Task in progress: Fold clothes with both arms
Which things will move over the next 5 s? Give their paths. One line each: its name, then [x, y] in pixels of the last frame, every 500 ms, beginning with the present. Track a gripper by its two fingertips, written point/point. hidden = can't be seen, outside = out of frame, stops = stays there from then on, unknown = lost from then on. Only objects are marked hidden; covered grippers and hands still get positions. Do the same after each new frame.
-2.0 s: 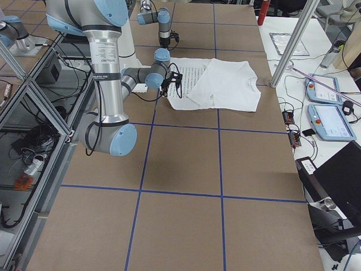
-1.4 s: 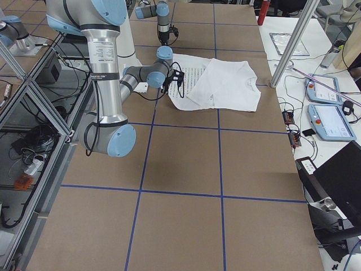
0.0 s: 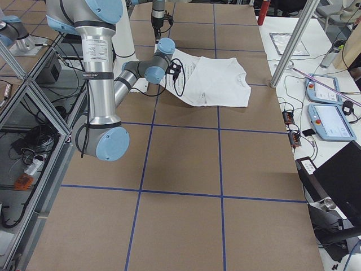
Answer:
white printed T-shirt: [205, 80] [197, 78] [199, 78] [202, 78] [205, 78] [207, 78] [208, 78] [209, 78] stops
robot's left gripper: [153, 42]/[154, 42] [149, 37]/[149, 37] [161, 39]/[161, 39] [175, 35]/[175, 35] [182, 38]/[182, 38] [196, 36]/[197, 37] [204, 39]/[204, 39] [211, 43]/[212, 43] [216, 45]/[216, 46] stops
robot's right gripper: [154, 79]/[154, 80] [153, 77]/[153, 78] [166, 75]/[166, 75] [181, 76]/[181, 76] [192, 75]/[191, 76] [202, 77]/[202, 77] [212, 80]/[212, 80] [220, 82]/[220, 83] [226, 86]/[226, 86] [229, 88]/[229, 89] [230, 88]/[230, 89]

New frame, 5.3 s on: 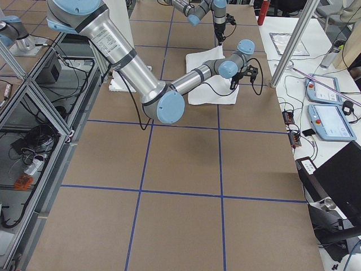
robot's left gripper: [219, 46]/[220, 46] [221, 47]/[222, 47] [222, 47]/[222, 48] [222, 47]/[222, 48] [220, 44]/[224, 49] [218, 39]/[224, 45] [217, 37]/[223, 42] stops
robot's right gripper: [231, 89]/[231, 89] [233, 91]/[233, 92] [234, 93]/[234, 93] [234, 90]/[234, 91] [235, 88]/[233, 95] [222, 86]/[220, 97] [205, 93]/[202, 103] [197, 96]/[195, 105] [192, 97]/[190, 105] [191, 98]/[189, 106] [190, 102]/[189, 106]

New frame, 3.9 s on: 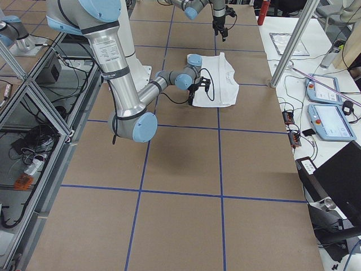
white printed T-shirt: [213, 81] [213, 81] [213, 81] [213, 81] [211, 84] [197, 90] [177, 98] [165, 102] stops
robot's left gripper: [217, 36]/[223, 42] [216, 36]/[223, 41] [216, 35]/[223, 41] [216, 35]/[223, 41] [215, 33]/[222, 39] [215, 32]/[222, 38] [215, 32]/[222, 37] [212, 33]/[218, 39] [198, 45]/[202, 51] [179, 60]/[183, 65] [173, 67]/[177, 73]
robot's right gripper: [192, 97]/[191, 105] [191, 98]/[189, 106] [190, 101]/[189, 106] [190, 102]/[190, 103] [188, 101]/[188, 101] [171, 108]/[171, 109] [135, 100]/[135, 100] [123, 97]/[123, 100] [144, 82]/[145, 93] [167, 70]/[166, 82] [172, 68]/[171, 80]

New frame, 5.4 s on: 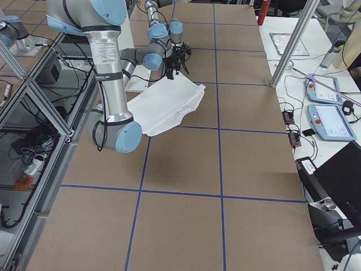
white printed T-shirt: [164, 103] [164, 103] [164, 103] [171, 99] [184, 92] [196, 85] [199, 85] [203, 85] [206, 85] stops
robot's left gripper: [174, 69]/[177, 75] [174, 71]/[176, 75] [175, 74]/[175, 74] [185, 69]/[185, 70] [202, 61]/[202, 61] [217, 60]/[217, 60] [229, 65]/[229, 65] [234, 67]/[235, 67] [237, 68]/[238, 68] [239, 63]/[241, 65] [227, 53]/[230, 56]
robot's right gripper: [173, 67]/[172, 79] [175, 66]/[174, 78] [176, 66]/[175, 79] [178, 67]/[176, 79] [179, 67]/[178, 79] [180, 67]/[179, 80] [182, 67]/[180, 80] [182, 68]/[180, 80] [182, 68]/[180, 81] [184, 70]/[182, 82] [185, 75]/[185, 86]

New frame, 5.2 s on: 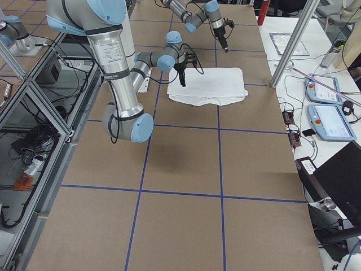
robot's left gripper: [223, 48]/[226, 52] [213, 40]/[215, 44] [211, 41]/[213, 45] [210, 41]/[213, 45] [210, 41]/[213, 45] [210, 42]/[212, 46] [209, 43]/[212, 47] stops
robot's right gripper: [183, 76]/[184, 86] [178, 80]/[181, 88] [174, 84]/[177, 91] [171, 87]/[176, 94] [171, 89]/[175, 95] [173, 90]/[177, 96] [175, 92]/[179, 98] [172, 98]/[177, 104] [173, 98]/[177, 105] [175, 87]/[180, 94] [168, 86]/[173, 92]

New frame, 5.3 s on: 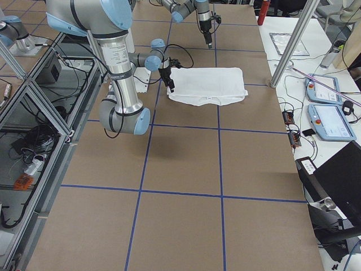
robot's right gripper: [167, 88]/[172, 93] [169, 90]/[171, 92] [172, 91]/[172, 91] [172, 93]/[172, 93] [169, 96]/[169, 96] [170, 93]/[172, 97] [174, 89]/[178, 96] [177, 90]/[181, 97] [176, 93]/[180, 100] [176, 94]/[180, 101] [178, 96]/[183, 103]

